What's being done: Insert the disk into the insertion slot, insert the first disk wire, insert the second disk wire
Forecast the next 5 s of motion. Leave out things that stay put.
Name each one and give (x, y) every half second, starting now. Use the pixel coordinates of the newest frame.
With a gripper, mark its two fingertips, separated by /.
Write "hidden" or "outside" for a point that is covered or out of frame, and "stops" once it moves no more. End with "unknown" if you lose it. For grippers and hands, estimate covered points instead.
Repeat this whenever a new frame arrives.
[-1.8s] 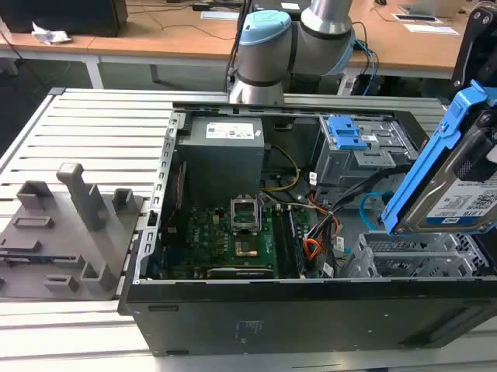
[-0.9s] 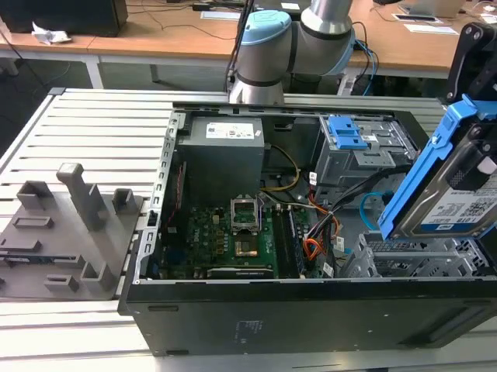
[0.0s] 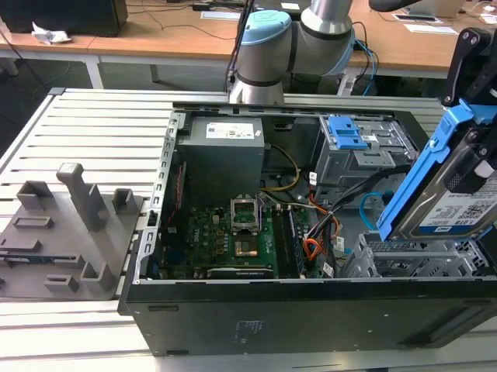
hard disk in blue caddy: (464, 178) (462, 182) (459, 186) (456, 189) (453, 184) (448, 175) (444, 162) (446, 162) (450, 166) (454, 169) (455, 172)
gripper: (439, 165)/(454, 186) (437, 168)/(451, 189) (434, 172)/(448, 193) (432, 174)/(446, 196) (430, 175)/(444, 196) (421, 161)/(434, 181) (414, 151)/(426, 169) (420, 150)/(431, 168) (424, 152)/(435, 170) (427, 158)/(438, 176) (430, 162)/(441, 180)

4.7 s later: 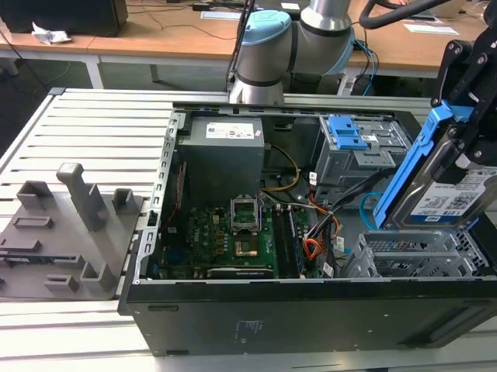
hard disk in blue caddy: (456, 170) (454, 174) (452, 177) (451, 180) (448, 183) (445, 187) (441, 191) (435, 198) (430, 203) (427, 208) (423, 212)
gripper: (428, 159)/(439, 178) (428, 164)/(439, 183) (426, 167)/(437, 185) (425, 169)/(436, 187) (423, 171)/(434, 190) (421, 175)/(431, 193) (420, 180)/(430, 198) (417, 184)/(427, 203) (413, 190)/(423, 209) (411, 194)/(420, 213) (407, 200)/(416, 218)

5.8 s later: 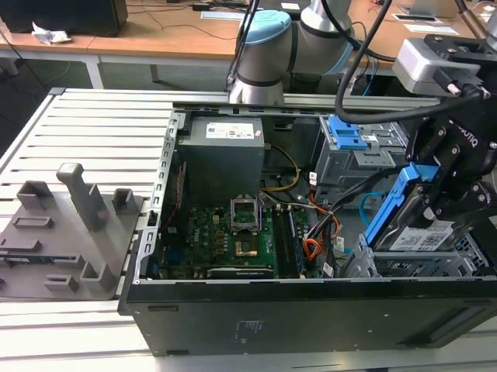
hard disk in blue caddy: (418, 219) (413, 227) (408, 236) (403, 245) (399, 253) stops
gripper: (404, 204)/(412, 223) (402, 207)/(410, 225) (401, 209)/(409, 227) (401, 209)/(409, 227) (400, 206)/(410, 230) (401, 211)/(408, 226) (404, 218)/(404, 219) (404, 218)/(404, 219) (404, 218)/(404, 219) (414, 216)/(414, 217) (421, 216)/(421, 217)

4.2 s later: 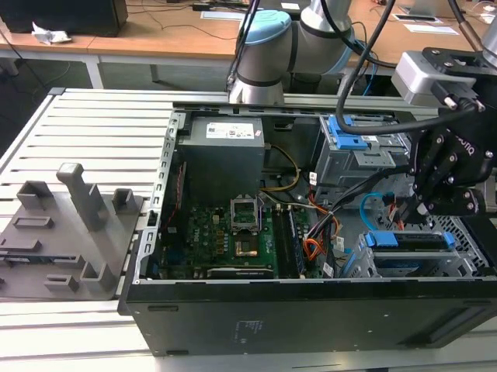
gripper: (406, 218)/(406, 218) (418, 216)/(418, 216) (421, 217)/(422, 218) (422, 219)/(422, 219) (421, 222)/(421, 222) (422, 224)/(422, 225) (422, 224)/(422, 225) (422, 224)/(422, 225) (420, 220)/(424, 228) (422, 216)/(430, 233) (433, 212)/(443, 229)

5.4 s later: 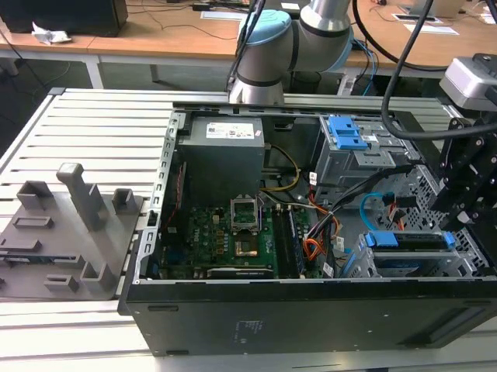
gripper: (436, 209)/(445, 227) (433, 205)/(443, 222) (430, 199)/(439, 216) (423, 188)/(431, 203) (418, 180)/(426, 195) (408, 183)/(415, 198) (403, 189)/(410, 204) (400, 193)/(407, 208) (401, 195)/(406, 207) (403, 200)/(404, 203) (403, 200)/(405, 203)

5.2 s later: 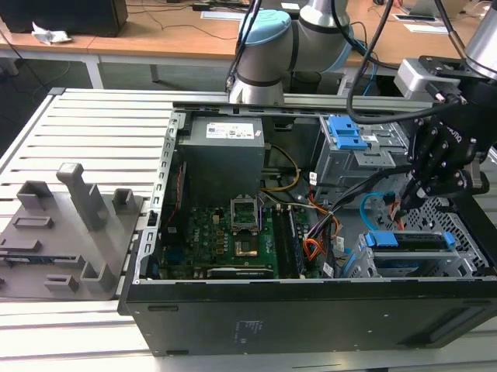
red and orange power cable with black connector: (399, 212) (401, 215) (403, 217) (405, 219) (406, 221) (407, 222) (410, 224) stops
gripper: (406, 200)/(408, 203) (409, 202)/(411, 206) (414, 210)/(416, 214) (417, 216)/(419, 220) (418, 219)/(420, 223) (420, 221)/(422, 225) (422, 226)/(424, 230) stops

